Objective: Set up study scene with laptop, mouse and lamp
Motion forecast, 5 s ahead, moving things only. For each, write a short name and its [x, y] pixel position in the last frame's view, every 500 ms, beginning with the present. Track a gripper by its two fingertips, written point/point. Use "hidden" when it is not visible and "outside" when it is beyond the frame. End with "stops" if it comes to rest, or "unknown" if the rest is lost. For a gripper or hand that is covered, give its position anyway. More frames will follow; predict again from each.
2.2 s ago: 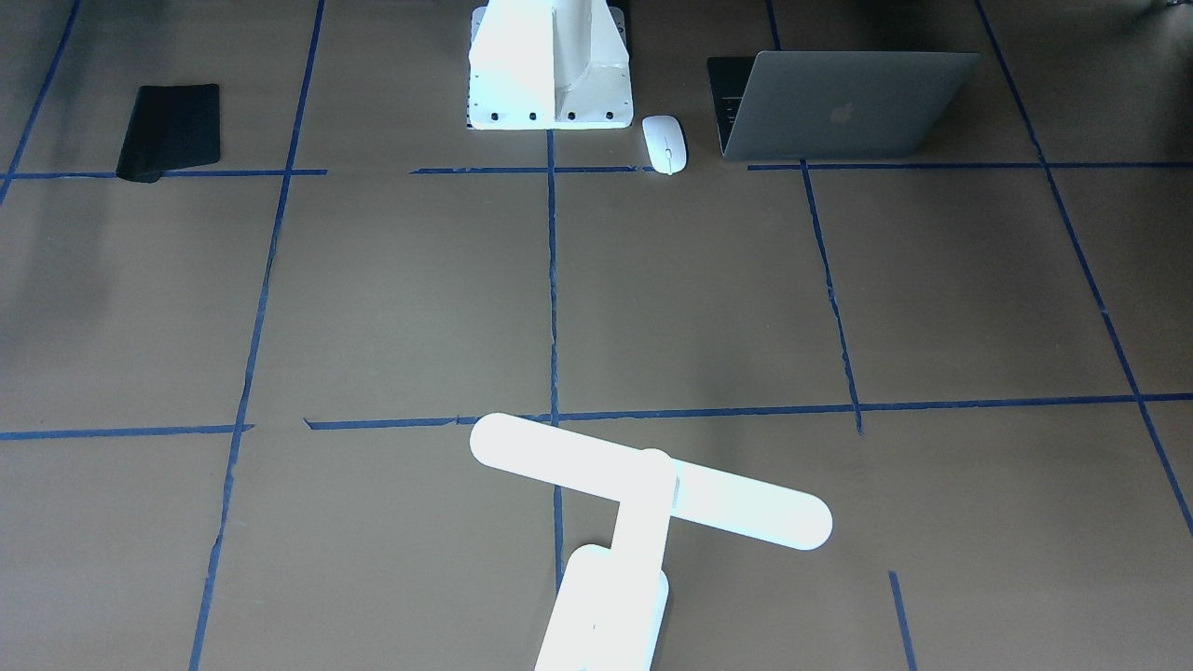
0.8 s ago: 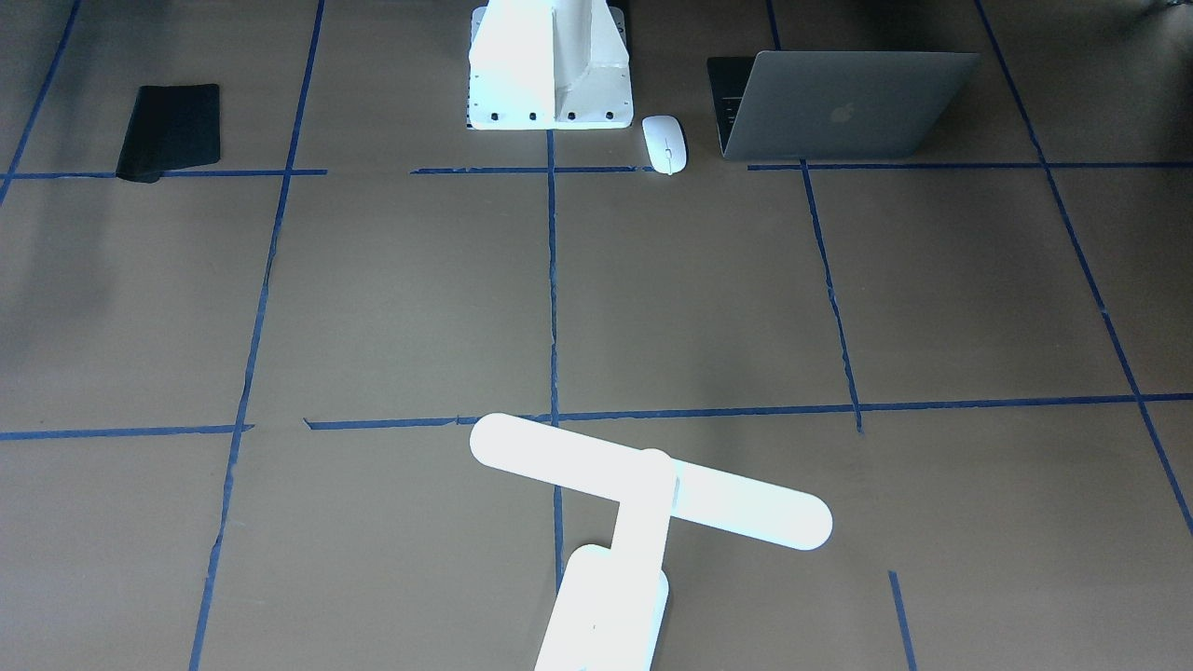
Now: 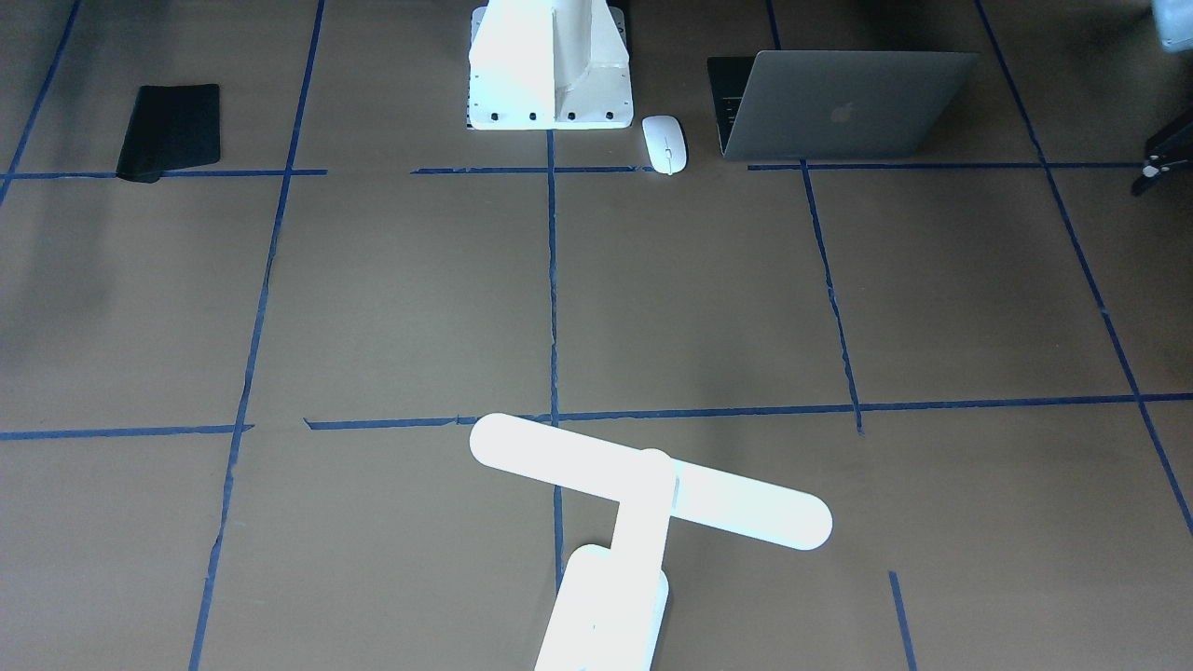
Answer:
grey laptop: [835, 104] [835, 104] [835, 104] [835, 104] [835, 104] [834, 99] [832, 91] [830, 82] [853, 112] [878, 143] [861, 208]
robot's left gripper: outside/[1137, 192] [1086, 234]/[1028, 184] [983, 199]/[941, 140] [917, 136]/[889, 75] [881, 97]/[864, 36] [853, 90]/[839, 30] [839, 90]/[830, 51] [834, 73]/[832, 67] [865, 70]/[864, 66] [894, 107]/[893, 103] [872, 178]/[871, 174]

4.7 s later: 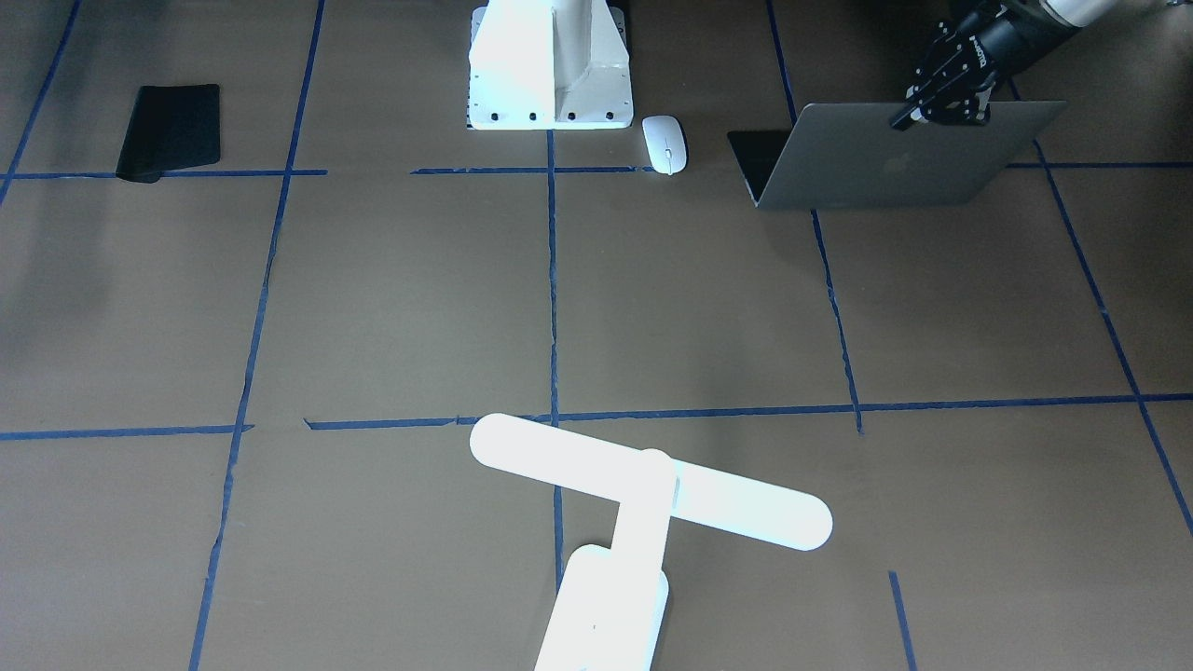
grey laptop: [887, 155] [844, 241] [802, 328] [764, 369] [730, 385] [706, 397] stops
robot's left gripper: [892, 128]/[891, 124] [855, 218]/[854, 214] [811, 323]/[810, 318] [746, 405]/[745, 401] [699, 423]/[698, 418] [704, 439]/[687, 377] [763, 378]/[739, 315] [852, 278]/[811, 219] [977, 255]/[917, 206] [1097, 216]/[1026, 191] [1121, 204]/[1050, 185]
robot's right gripper: outside outside outside outside outside outside outside outside outside [27, 187]/outside [84, 161]/[24, 175]

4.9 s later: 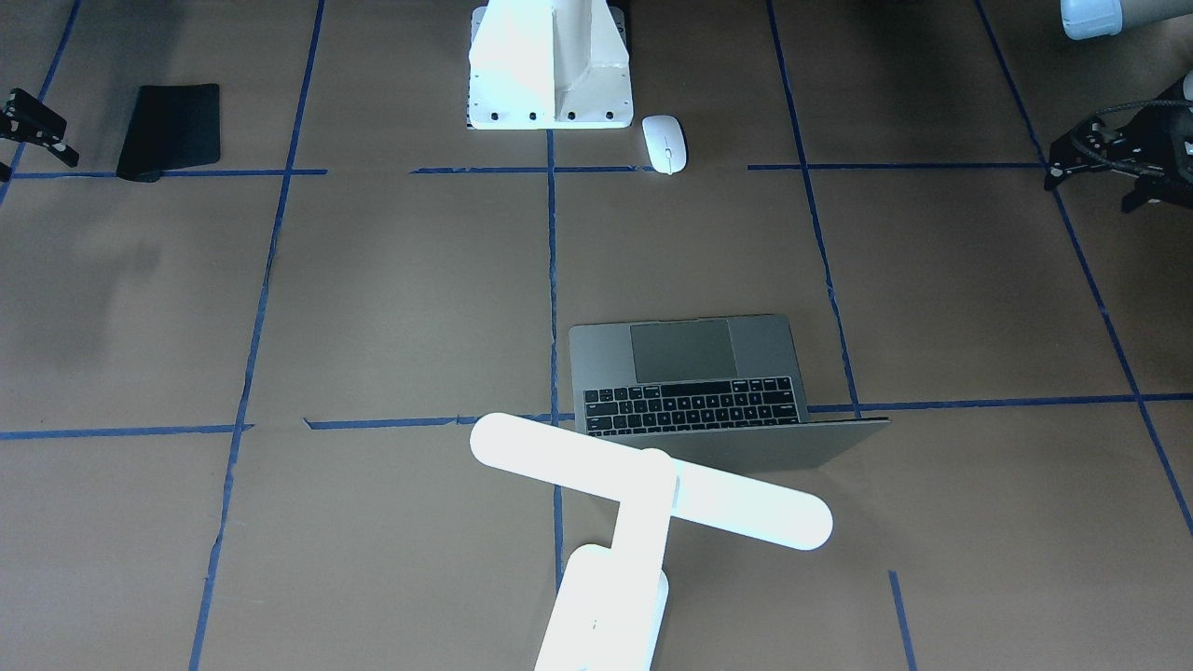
black mouse pad: [171, 129] [171, 129] [171, 129] [172, 129] [174, 129] [183, 131] [210, 141] [258, 168] [358, 241] [457, 313] [475, 344]
robot's right gripper: [71, 165]/[9, 180] [105, 156]/[47, 167] [127, 148]/[70, 157] [146, 153]/[95, 160] [153, 152]/[113, 160] [147, 148]/[128, 152] [148, 150]/[147, 151] [215, 182]/[214, 182] [306, 246]/[305, 246] [416, 322]/[415, 322] [468, 393]/[467, 393]

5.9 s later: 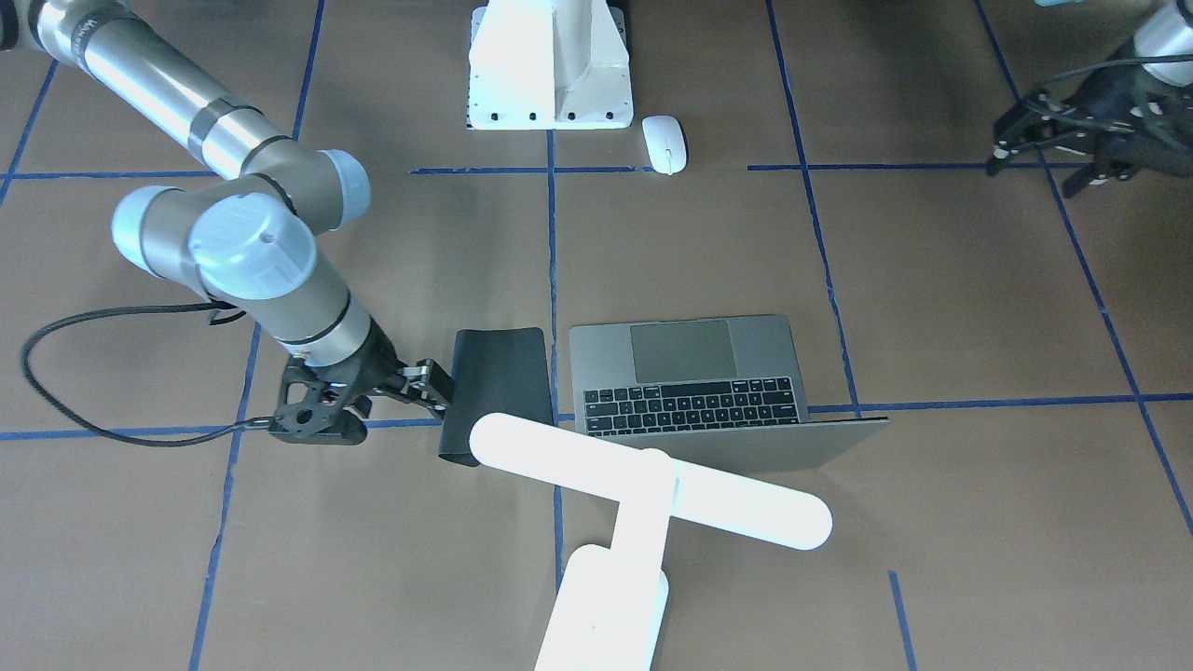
robot's left gripper: [1059, 190]/[989, 171] [930, 171]/[864, 155] [811, 150]/[749, 141] [736, 129]/[677, 120] [704, 137]/[648, 127] [698, 138]/[643, 129] [692, 133]/[639, 135] [696, 143]/[644, 148] [684, 144]/[632, 149] [675, 147]/[633, 151] [670, 147]/[635, 150]
robot's right gripper: [438, 412]/[374, 411] [304, 374]/[224, 383] [91, 298]/outside outside outside stops

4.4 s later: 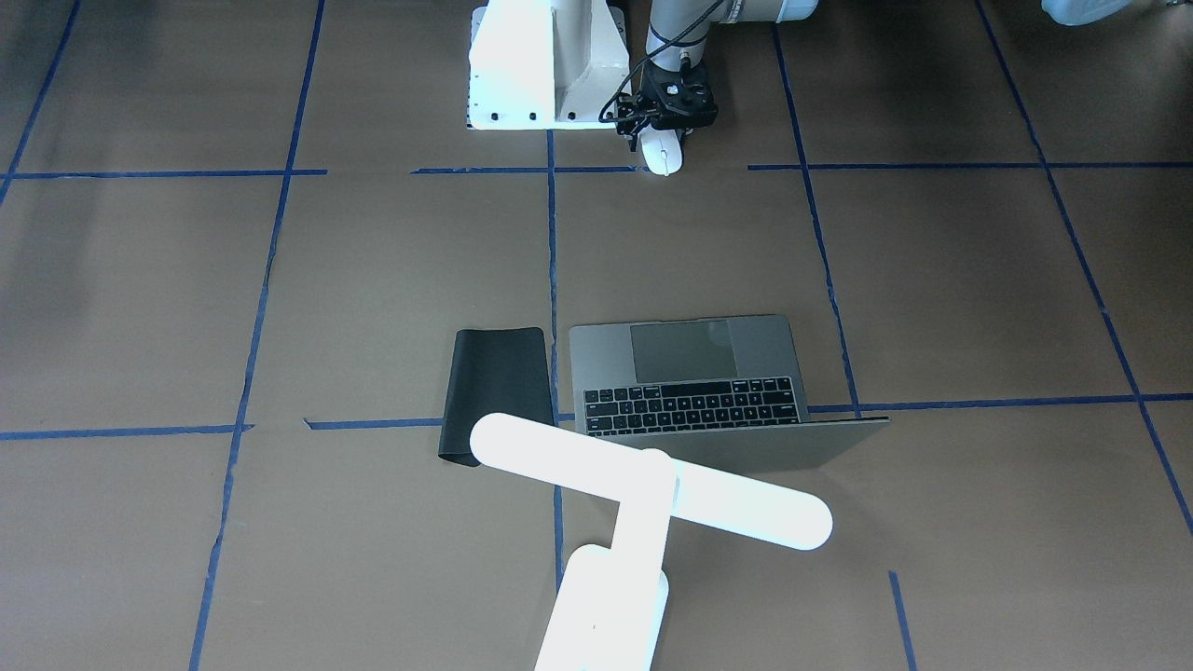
white computer mouse: [660, 145] [658, 146] [640, 166] [591, 224] [542, 281] [491, 337] [455, 377] [457, 383] stops
robot's left gripper: [678, 146]/[630, 150] [671, 148]/[636, 151] [669, 161]/[632, 161] [633, 205]/[592, 203] [573, 268]/[530, 268] [498, 349]/[453, 350] [478, 379]/[429, 381] [502, 392]/[439, 397] [545, 367]/[476, 370] [645, 281]/[578, 277] [809, 216]/[739, 202]

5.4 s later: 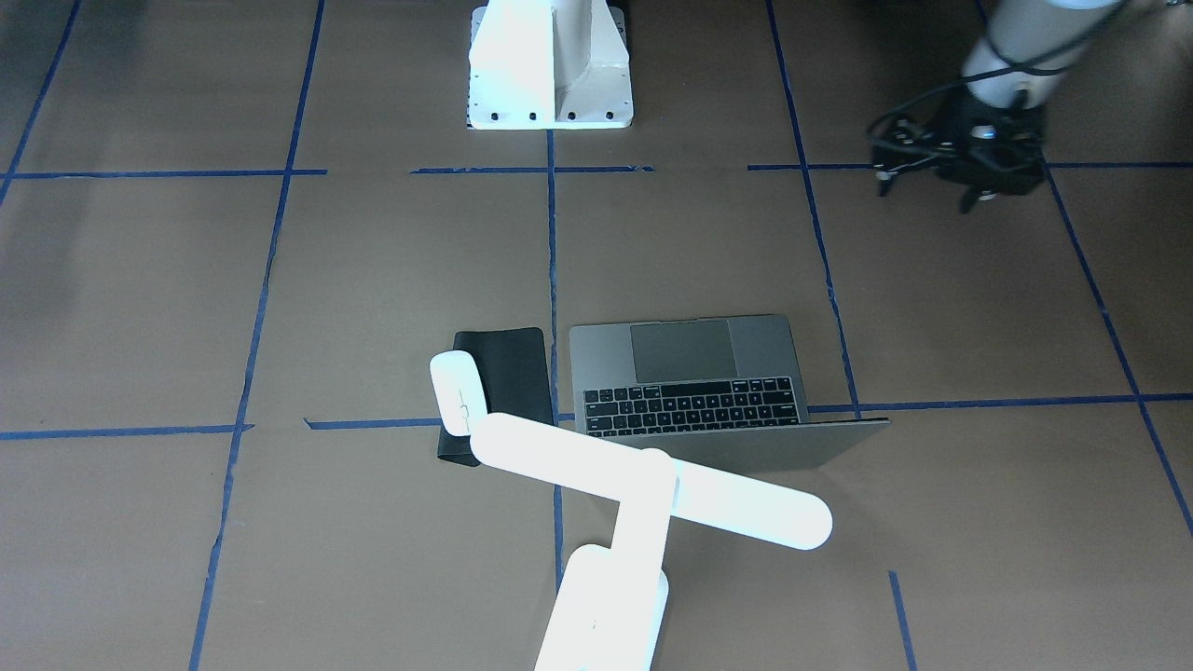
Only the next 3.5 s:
robot's left gripper: [959, 209]/[885, 193] [1173, 187]/[1091, 177] outside outside outside outside outside outside

